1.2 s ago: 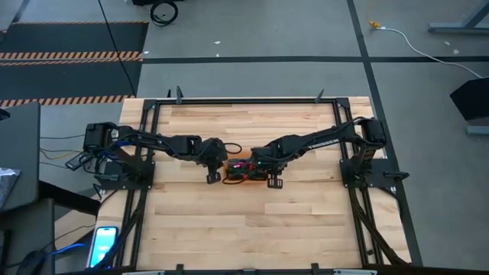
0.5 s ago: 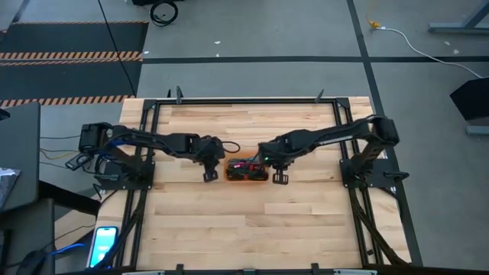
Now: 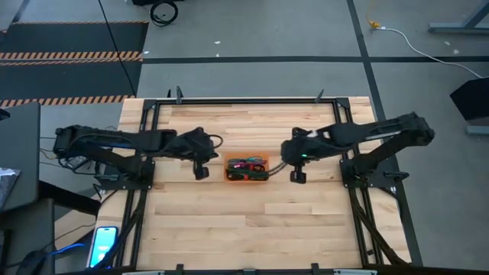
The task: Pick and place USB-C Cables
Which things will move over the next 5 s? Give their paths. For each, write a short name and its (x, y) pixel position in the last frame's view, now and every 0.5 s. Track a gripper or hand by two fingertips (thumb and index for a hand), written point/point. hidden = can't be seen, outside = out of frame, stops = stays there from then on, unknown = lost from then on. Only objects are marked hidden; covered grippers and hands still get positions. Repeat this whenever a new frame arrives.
robot's left gripper: (218, 156)/(218, 156) (212, 155)/(212, 155) (202, 158)/(202, 158) (199, 158)/(199, 158) (199, 156)/(199, 156) (198, 155)/(198, 155) stops
robot's right gripper: (282, 160)/(282, 160) (289, 164)/(289, 164) (302, 163)/(302, 163) (303, 162)/(303, 162) (299, 159)/(299, 159) (300, 159)/(300, 159) (300, 160)/(300, 160) stops

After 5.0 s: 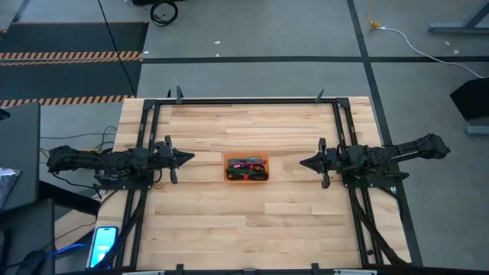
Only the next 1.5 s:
human hand: outside (15, 254)/(24, 257) (14, 264)/(28, 257) (15, 265)/(29, 258)

